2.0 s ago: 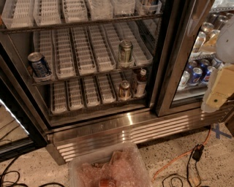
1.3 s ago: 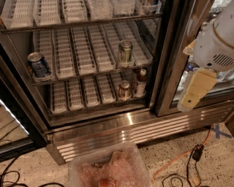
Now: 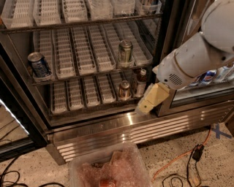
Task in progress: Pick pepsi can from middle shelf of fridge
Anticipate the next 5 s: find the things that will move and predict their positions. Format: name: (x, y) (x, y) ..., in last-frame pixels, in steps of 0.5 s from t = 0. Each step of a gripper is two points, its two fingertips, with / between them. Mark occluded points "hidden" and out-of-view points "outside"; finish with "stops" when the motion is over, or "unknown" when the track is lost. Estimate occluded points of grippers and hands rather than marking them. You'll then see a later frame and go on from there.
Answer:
robot gripper: (139, 112)/(153, 71) (122, 107)/(138, 66) (109, 99)/(127, 60) (95, 88)/(118, 50) (82, 78)/(108, 42) (71, 73)/(98, 40) (54, 73)/(84, 44) (38, 76)/(67, 49) (34, 78)/(63, 50) (32, 80)/(59, 52) (29, 82)/(54, 53)

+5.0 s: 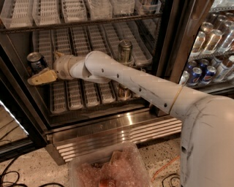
blue pepsi can: (40, 66) (39, 66) (38, 66) (37, 66) (36, 66) (35, 65) (34, 64) (31, 63) (29, 63) (31, 62) (35, 63)
robot gripper: (29, 82)/(54, 53) (25, 81)/(47, 54) (20, 79)/(39, 54) (22, 74)/(34, 57) (23, 71)/(31, 59) (24, 70)/(31, 58) (23, 69)/(30, 56) (18, 68)/(26, 54) (16, 69)/(23, 53) (18, 70)/(26, 50) (22, 71)/(30, 51)

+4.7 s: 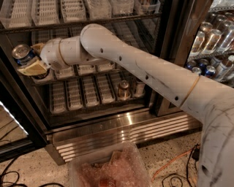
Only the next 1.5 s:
blue pepsi can: (31, 62) (36, 63) (42, 65) (45, 65)
robot gripper: (19, 70)/(26, 50) (24, 71)/(32, 51) (29, 72)/(38, 52) (33, 73)/(41, 53)

